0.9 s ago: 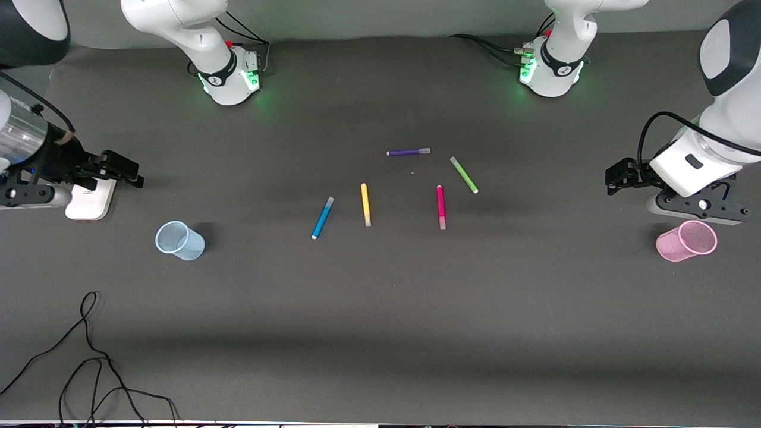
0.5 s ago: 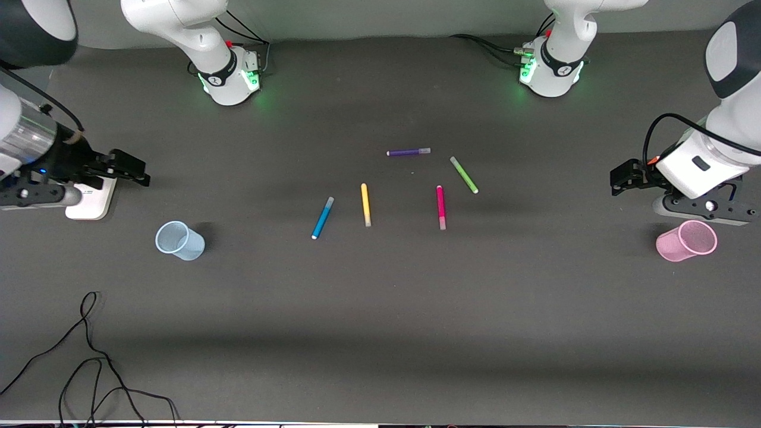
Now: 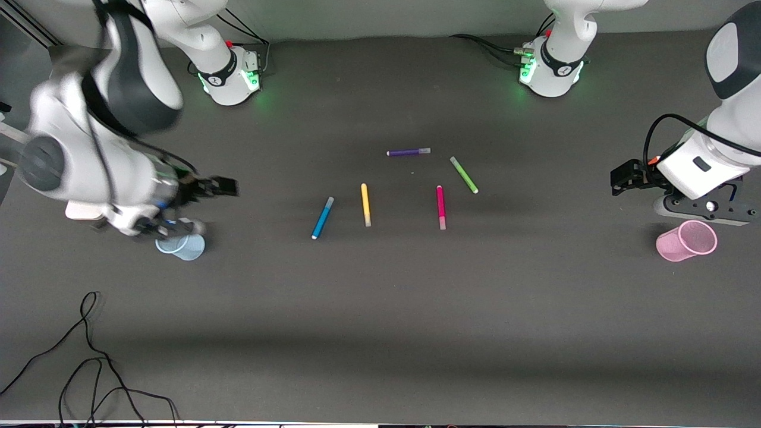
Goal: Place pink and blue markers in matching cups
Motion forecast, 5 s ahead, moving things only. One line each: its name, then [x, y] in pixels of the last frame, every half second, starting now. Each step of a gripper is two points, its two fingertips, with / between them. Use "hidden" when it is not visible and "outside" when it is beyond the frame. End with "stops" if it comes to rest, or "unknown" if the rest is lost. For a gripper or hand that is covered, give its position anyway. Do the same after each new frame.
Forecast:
blue marker: [322, 218] [322, 218] [322, 218] [322, 218] [322, 218] [321, 218] [319, 219] [290, 230] [230, 240] [182, 241] [148, 237]
pink marker: [441, 207] [441, 207] [441, 207] [441, 207] [441, 207] [441, 207] hidden hidden hidden hidden [572, 218]
robot's left gripper: [615, 191]/[663, 197] [598, 194]/[644, 198] [505, 217]/[545, 218] [462, 232]/[496, 231] [451, 225]/[483, 225] [435, 216]/[465, 215] [431, 212]/[456, 213] [438, 213]/[449, 213] [440, 214]/[446, 214] [468, 218]/[475, 219] [538, 214]/[545, 216]
robot's right gripper: [198, 197]/[234, 192] [269, 213]/[300, 214] [294, 212]/[321, 216] [301, 219]/[322, 222] [301, 221]/[324, 226] [306, 223]/[323, 227] [312, 225]/[318, 226] [291, 237]/[297, 239] [225, 251]/[232, 253] [158, 248]/[164, 250] [134, 237]/[140, 239]

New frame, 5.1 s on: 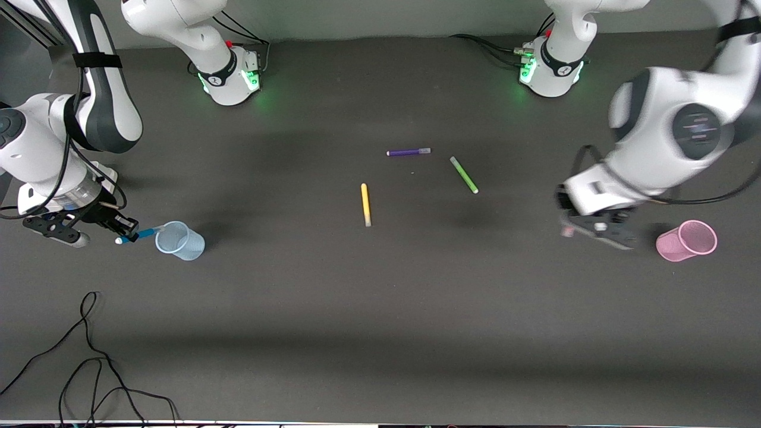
blue marker: [138, 235] [144, 237] [155, 242] [170, 244] stops
pink marker: [572, 218] [651, 224] [695, 229] [699, 236] [696, 238] [693, 241] stops
robot's left gripper: [570, 216]/[577, 219] [639, 223]/[646, 229] [685, 227]/[690, 234] [688, 237]/[693, 243] [687, 241]/[691, 247] [681, 240]/[684, 246] [678, 230]/[694, 254] [693, 230]/[717, 264] [710, 212]/[746, 246] [672, 194]/[720, 219] [618, 190]/[669, 202]
robot's right gripper: [129, 237]/[135, 239] [137, 238]/[142, 240] [141, 242]/[147, 244] [134, 236]/[156, 243] [114, 221]/[148, 231] [90, 205]/[125, 211] [71, 191]/[111, 190] [71, 190]/[113, 189] [69, 189]/[111, 187] [71, 185]/[113, 183] [64, 177]/[107, 175]

